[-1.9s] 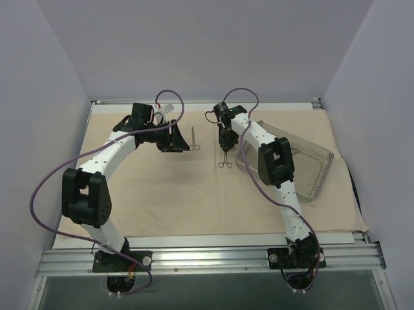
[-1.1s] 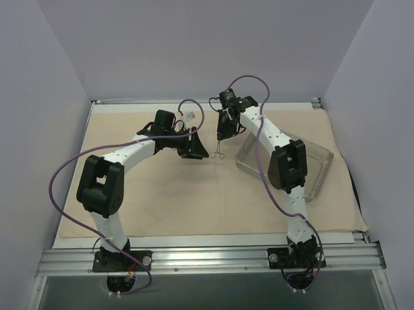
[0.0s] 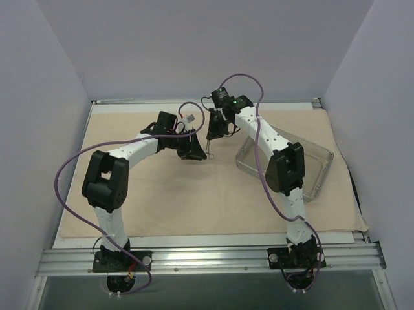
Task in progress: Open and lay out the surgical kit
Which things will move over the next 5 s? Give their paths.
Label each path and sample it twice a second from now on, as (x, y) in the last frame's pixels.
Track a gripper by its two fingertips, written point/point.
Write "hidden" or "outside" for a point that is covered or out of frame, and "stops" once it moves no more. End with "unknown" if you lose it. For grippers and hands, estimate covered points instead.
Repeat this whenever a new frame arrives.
ring-handled steel forceps: (208, 147) (192, 139) (170, 137) (166, 139) stops
long steel tweezers: hidden hidden (286, 156) (286, 156) (286, 156) (286, 156) (286, 156) (286, 156) (266, 150) (231, 139) (205, 156)
robot's left gripper: (202, 158)/(207, 157) (189, 149)/(189, 149) (168, 147)/(168, 147) (165, 147)/(165, 147) (163, 146)/(165, 145) (158, 149)/(164, 146) (147, 131)/(156, 129) (161, 136)/(170, 135) (167, 134)/(176, 133) (181, 124)/(187, 122) (186, 136)/(191, 133)
robot's right gripper: (208, 138)/(210, 139) (207, 130)/(218, 133) (236, 132)/(247, 135) (241, 137)/(252, 140) (242, 136)/(254, 139) (247, 135)/(260, 139) (283, 147)/(294, 154) (283, 152)/(291, 158) (285, 155)/(288, 157) (232, 137)/(235, 138) (203, 159)/(205, 158)

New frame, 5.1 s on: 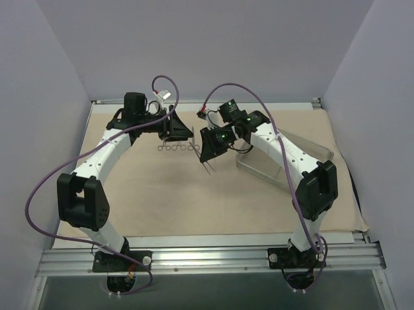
long steel tweezers: (202, 158) (201, 155) (200, 152) (196, 137) (191, 124) (190, 116) (195, 115) (199, 115) (210, 120) (202, 129) (199, 128)
robot's left gripper: (188, 137)/(193, 134) (186, 142)/(193, 138) (192, 139)/(193, 138) (189, 127)/(189, 127) (180, 104)/(180, 104) (181, 106)/(181, 106) (187, 104)/(187, 104) (178, 115)/(188, 117) (189, 133)/(197, 137) (197, 136)/(202, 139) (201, 138)/(204, 139)
robot's right gripper: (201, 160)/(203, 159) (198, 157)/(200, 155) (195, 152)/(198, 150) (194, 139)/(209, 141) (189, 118)/(196, 137) (193, 100)/(193, 122) (189, 108)/(189, 115) (203, 109)/(204, 113) (204, 117)/(208, 118) (199, 126)/(202, 127) (198, 126)/(201, 126)

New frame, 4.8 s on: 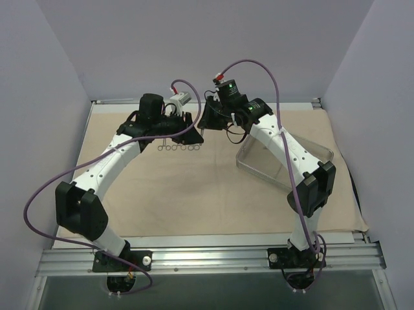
long steel tweezers: (202, 129) (192, 125) (152, 136) (146, 137) (150, 137) (152, 139) (153, 139) (153, 139) (153, 139) (153, 139) hidden
slim steel tweezers: hidden (276, 143) (276, 143) (276, 143) (276, 143) (276, 143) (276, 143) (276, 143) (276, 143) (264, 139) (248, 134)
slim steel tweezers: (275, 147) (275, 147) (275, 147) (275, 147) (275, 147) (275, 147) (275, 147) (275, 147) (275, 149) (267, 149) (261, 149)
robot's left gripper: (199, 138)/(204, 140) (198, 136)/(198, 136) (145, 145)/(145, 145) (146, 148)/(146, 148) (151, 148)/(151, 148) (149, 149)/(153, 148) (148, 138)/(155, 137) (154, 131)/(161, 130) (155, 131)/(162, 130) (188, 127)/(194, 127) (223, 130)/(226, 128)
robot's right gripper: (198, 126)/(202, 127) (197, 120)/(214, 124) (247, 113)/(270, 123) (254, 124)/(276, 134) (256, 125)/(278, 135) (258, 129)/(279, 140) (268, 140)/(281, 149) (274, 142)/(283, 148) (278, 145)/(279, 146) (269, 138)/(271, 139) (249, 132)/(250, 133)

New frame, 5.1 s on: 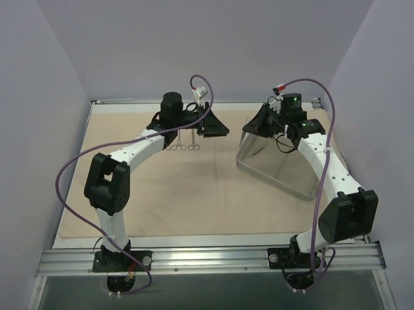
slim steel tweezers: (244, 132) (235, 125) (223, 123) (201, 121) (155, 129) (141, 142) (142, 142) stops
robot's left gripper: (227, 133)/(229, 130) (228, 134)/(230, 132) (230, 133)/(230, 132) (211, 131)/(211, 131) (153, 141)/(153, 141) (142, 152)/(142, 152) (143, 150)/(143, 150) (138, 150)/(145, 150) (129, 135)/(139, 134) (130, 134)/(137, 132) (139, 142)/(143, 141)
robot's right gripper: (244, 128)/(245, 129) (234, 121)/(236, 122) (226, 119)/(228, 120) (225, 110)/(236, 116) (244, 113)/(257, 121) (248, 118)/(261, 127) (250, 120)/(263, 128) (249, 125)/(262, 134) (257, 132)/(271, 141) (257, 135)/(269, 145) (259, 137)/(271, 146)

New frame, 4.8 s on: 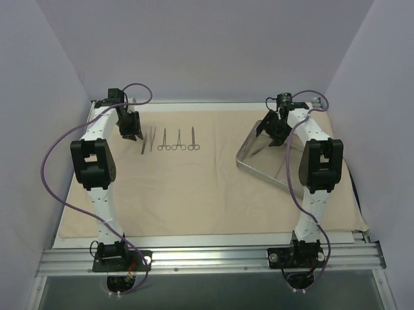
slim steel tweezers: (144, 143) (144, 143) (144, 143) (142, 143) (164, 140) (186, 140) (194, 140) (195, 138) (195, 140) (190, 132) (185, 123)
robot's left gripper: (137, 140)/(143, 139) (141, 143)/(145, 142) (144, 142)/(148, 142) (143, 141)/(143, 141) (156, 128)/(156, 128) (192, 138)/(192, 138) (195, 136)/(195, 136) (197, 136)/(197, 136) (195, 137)/(199, 134) (195, 136)/(198, 135) (198, 130)/(198, 130)
robot's right gripper: (257, 136)/(269, 145) (259, 136)/(272, 145) (259, 140)/(271, 149) (259, 140)/(271, 149) (244, 114)/(257, 120) (201, 123)/(215, 128) (195, 127)/(207, 131) (192, 128)/(202, 131) (192, 129)/(194, 129) (195, 120)/(196, 121) (191, 114)/(192, 115)

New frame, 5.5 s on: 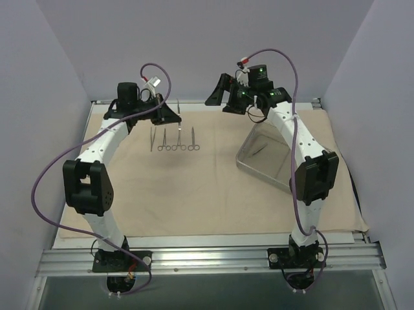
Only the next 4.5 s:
slim steel tweezers: (179, 115) (150, 133) (142, 140) (142, 140) (143, 141) (143, 141) (143, 141) (143, 141) hidden hidden
slim steel tweezers: (260, 149) (260, 149) (260, 149) (260, 149) (260, 149) (260, 150) (262, 146) (235, 142) (210, 144) (203, 148)
robot's left gripper: (181, 119)/(181, 119) (149, 143)/(149, 143) (142, 145)/(142, 145) (142, 145)/(144, 145) (139, 144)/(145, 144) (141, 119)/(147, 118) (148, 126)/(154, 125) (179, 125)/(183, 124) (192, 140)/(194, 136) (199, 143)/(201, 139)
robot's right gripper: (206, 103)/(224, 110) (237, 125)/(260, 131) (249, 122)/(271, 130) (248, 125)/(271, 132) (250, 126)/(272, 134) (254, 145)/(268, 152) (261, 151)/(263, 152) (242, 127)/(245, 127) (209, 143)/(212, 143) (198, 149)/(201, 148)

